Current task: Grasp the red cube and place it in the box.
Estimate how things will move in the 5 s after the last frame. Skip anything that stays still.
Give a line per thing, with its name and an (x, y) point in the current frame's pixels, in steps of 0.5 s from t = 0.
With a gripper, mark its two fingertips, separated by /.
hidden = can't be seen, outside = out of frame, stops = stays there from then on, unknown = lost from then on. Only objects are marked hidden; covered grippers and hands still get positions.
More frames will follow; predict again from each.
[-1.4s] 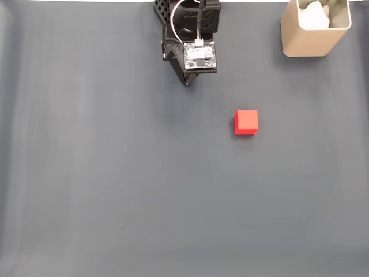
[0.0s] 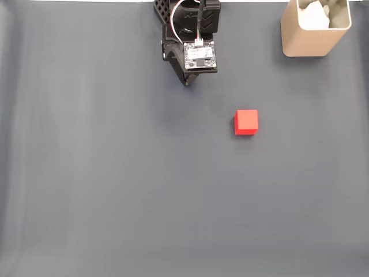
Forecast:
black gripper: (186, 85)/(189, 85) (186, 85)/(189, 85) (186, 85)/(189, 85) (186, 85)/(189, 85) (186, 85)/(189, 85) (186, 85)/(189, 85) (185, 90)/(189, 90) (185, 97)/(189, 97) (191, 99)/(196, 100) (208, 88)/(216, 89) (227, 77)/(244, 79)

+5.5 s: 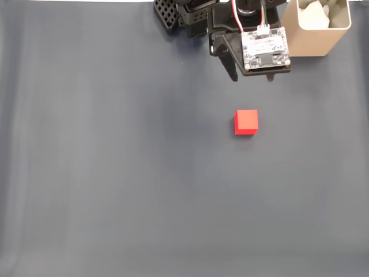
black gripper: (235, 81)/(270, 81) (237, 87)/(278, 81) (229, 101)/(281, 92) (226, 109)/(281, 98) (225, 114)/(281, 103) (226, 118)/(282, 108) (230, 121)/(285, 111) (234, 123)/(289, 114) (236, 125)/(292, 115) (236, 125)/(292, 115) (236, 125)/(283, 118)

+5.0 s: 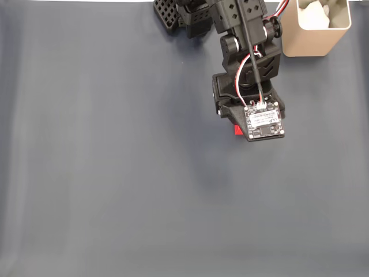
black gripper: (236, 125)/(283, 118) (239, 127)/(270, 121) (241, 128)/(265, 121) (236, 127)/(263, 120) (226, 122)/(273, 111) (222, 122)/(282, 107) (224, 127)/(284, 109) (225, 128)/(284, 111) (229, 128)/(287, 110) (232, 128)/(290, 109) (235, 127)/(292, 107)

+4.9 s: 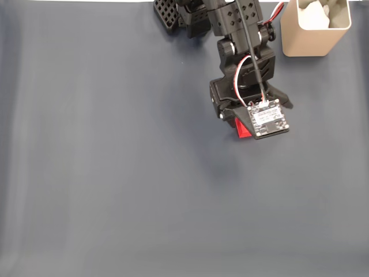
red cube: (248, 125) (249, 125) (251, 125) (252, 125) (252, 125) (253, 124) (257, 105) (269, 71) (289, 37) (308, 24) (326, 10)
black gripper: (234, 128)/(292, 107) (237, 126)/(295, 105) (240, 129)/(296, 109) (243, 131)/(272, 120) (244, 132)/(265, 122) (244, 132)/(265, 122) (250, 113)/(272, 102) (264, 81)/(287, 66) (288, 46)/(308, 29) (311, 31)/(324, 14) (334, 16)/(340, 0)

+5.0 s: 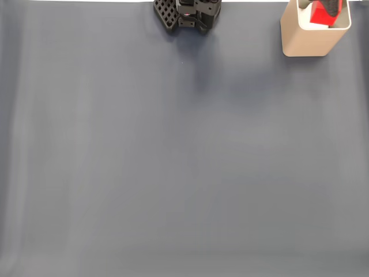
red cube: (326, 10) (330, 5) (333, 1) (327, 8) (320, 15) (314, 21) (308, 27) stops
black gripper: (334, 16)/(340, 0) outside outside (341, 5)/(344, 0) (341, 6)/(344, 0) (340, 9)/(344, 0) (340, 11)/(344, 0) (284, 45)/(288, 39) (228, 80)/(233, 77) (183, 106)/(188, 106) (180, 98)/(185, 99)

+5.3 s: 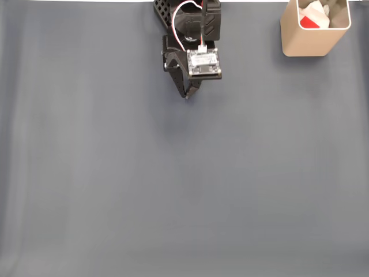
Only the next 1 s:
black gripper: (183, 97)/(187, 98) (188, 88)/(191, 87) (186, 83)/(189, 83)

